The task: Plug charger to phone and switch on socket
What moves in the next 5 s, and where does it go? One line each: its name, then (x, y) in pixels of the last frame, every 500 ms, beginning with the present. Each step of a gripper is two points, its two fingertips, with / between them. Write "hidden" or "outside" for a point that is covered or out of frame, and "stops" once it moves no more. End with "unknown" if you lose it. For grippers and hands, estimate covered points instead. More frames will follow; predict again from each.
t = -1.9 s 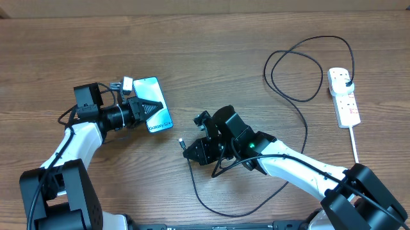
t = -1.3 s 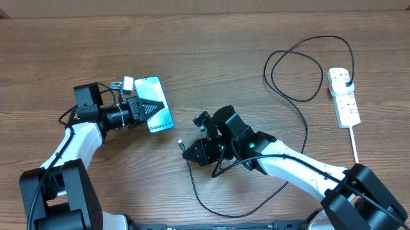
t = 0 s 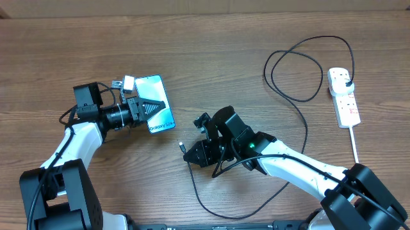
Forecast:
black charging cable plug: (183, 148) (183, 148) (175, 147) (169, 144) (166, 136) (163, 138) (161, 137) (162, 135) (163, 135) stops
robot's right gripper: (186, 158)/(186, 158) (186, 158)/(186, 158) (179, 163)/(179, 163) (173, 154)/(173, 154) (170, 146)/(170, 146) (165, 151)/(165, 151) (165, 148)/(165, 148) (166, 146)/(166, 146) (169, 144)/(169, 144) stops

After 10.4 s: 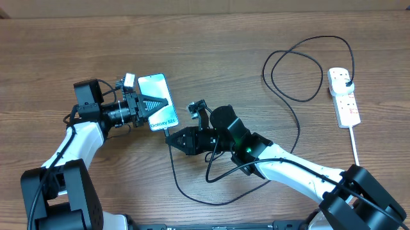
Galaxy smartphone: (158, 102) (157, 100) (159, 101) (162, 104) (164, 108) (165, 109) (165, 108) (165, 109) (171, 107) (176, 104) (181, 104)
black charging cable plug: (167, 133) (166, 131) (167, 132) (170, 136) (170, 140) (171, 142) (170, 141) (171, 143) (175, 141) (179, 139) (183, 139)
robot's left gripper: (167, 103)/(167, 103) (166, 101)/(166, 101) (169, 103)/(169, 103) (170, 103)/(170, 103) (174, 111)/(174, 111) (174, 111)/(174, 111) (174, 110)/(174, 110) (175, 111)/(175, 111) (178, 112)/(178, 112) (186, 109)/(186, 109) (190, 105)/(190, 105)
robot's right gripper: (169, 139)/(169, 139) (168, 136)/(168, 136) (165, 129)/(179, 127) (160, 150)/(174, 145) (164, 149)/(170, 146) (169, 146)/(169, 146) (168, 145)/(168, 145) (172, 137)/(188, 133) (183, 132)/(192, 129) (185, 135)/(188, 133) (197, 122)/(206, 122)

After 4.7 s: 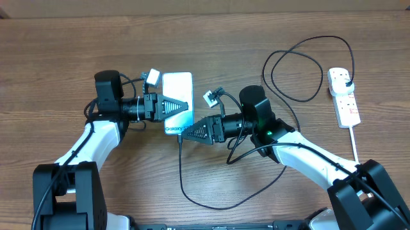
Galaxy smartphone: (178, 103) (183, 105) (183, 123) (184, 133) (186, 134) (188, 134) stops
black charging cable plug: (180, 138) (184, 139) (186, 153) (186, 161) (187, 161) (189, 161) stops
robot's left gripper: (187, 106)/(187, 106) (191, 108)/(191, 108) (187, 130)/(187, 130) (184, 129)/(184, 129) (187, 137)/(188, 137) (185, 137)/(191, 136) stops
robot's right gripper: (184, 134)/(189, 132) (205, 122)/(217, 125) (220, 124)/(242, 131) (225, 121)/(248, 128) (226, 121)/(249, 127) (226, 121)/(250, 127) (226, 121)/(250, 127) (227, 122)/(250, 128) (227, 129)/(243, 133) (216, 152)/(219, 152) (195, 154)/(203, 154)

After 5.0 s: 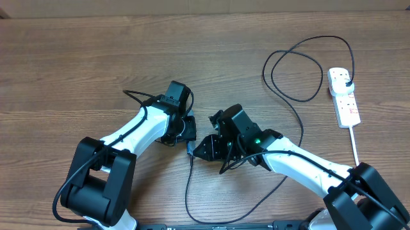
robot's left gripper: (182, 138)/(194, 136) (182, 138)/(194, 136) (185, 138)/(192, 137) (184, 139)/(193, 137) (183, 139)/(194, 137) (183, 137)/(194, 135) (182, 137)/(196, 135) (181, 137)/(196, 135) (181, 137)/(196, 135) (181, 137)/(196, 135) (166, 128)/(183, 123)
robot's right gripper: (195, 154)/(203, 154) (194, 152)/(203, 153) (195, 150)/(206, 151) (201, 150)/(217, 151) (202, 148)/(223, 150) stops

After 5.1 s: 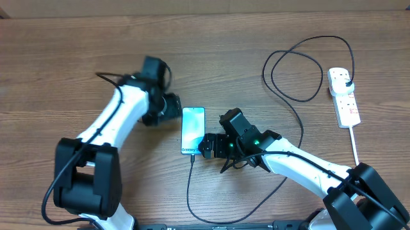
robot's left gripper: (160, 119)/(179, 114) (132, 116)/(160, 105) stops
robot's right gripper: (201, 148)/(227, 150) (202, 147)/(228, 149) (202, 147)/(228, 149) (202, 147)/(228, 149) (202, 147)/(228, 149) (199, 145)/(225, 147) (204, 149)/(231, 152) (250, 90)/(282, 100) (333, 73)/(361, 96) (362, 87)/(383, 111) (356, 93)/(376, 116)

